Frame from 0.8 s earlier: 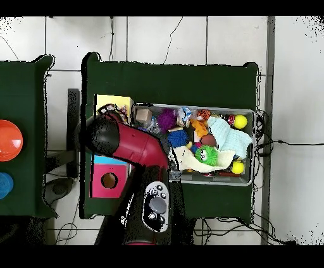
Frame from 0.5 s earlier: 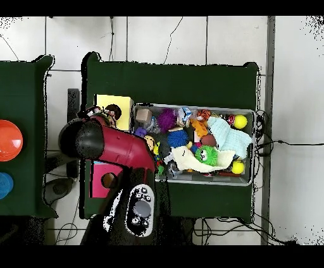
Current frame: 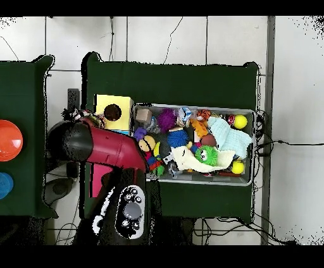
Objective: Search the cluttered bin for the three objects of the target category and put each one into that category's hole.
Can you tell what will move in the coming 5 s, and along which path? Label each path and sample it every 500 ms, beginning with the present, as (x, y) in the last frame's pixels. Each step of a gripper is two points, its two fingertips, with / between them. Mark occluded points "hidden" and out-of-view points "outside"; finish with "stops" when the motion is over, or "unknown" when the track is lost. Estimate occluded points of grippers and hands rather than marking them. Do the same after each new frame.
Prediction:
multicolored rope toy: (83, 118) (116, 110) (125, 109) (125, 109) (123, 109) (119, 111) (115, 113) (115, 113) stops
gripper: (96, 119)/(96, 119) (121, 105)/(121, 105) (130, 104)/(130, 104) (129, 104)/(129, 104) (127, 104)/(127, 104) (120, 104)/(120, 104) (115, 109)/(115, 109) (114, 110)/(115, 110) (113, 115)/(113, 116) (114, 115)/(114, 115) (112, 109)/(116, 115)

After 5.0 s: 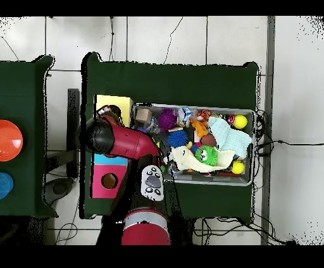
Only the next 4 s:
gripper: (112, 109)/(116, 115) (112, 109)/(117, 115) (117, 114)/(118, 115) (117, 116)/(117, 116) (107, 131)/(107, 131) (104, 130)/(104, 130) (133, 119)/(133, 119) (191, 91)/(191, 91) (222, 103)/(222, 103)

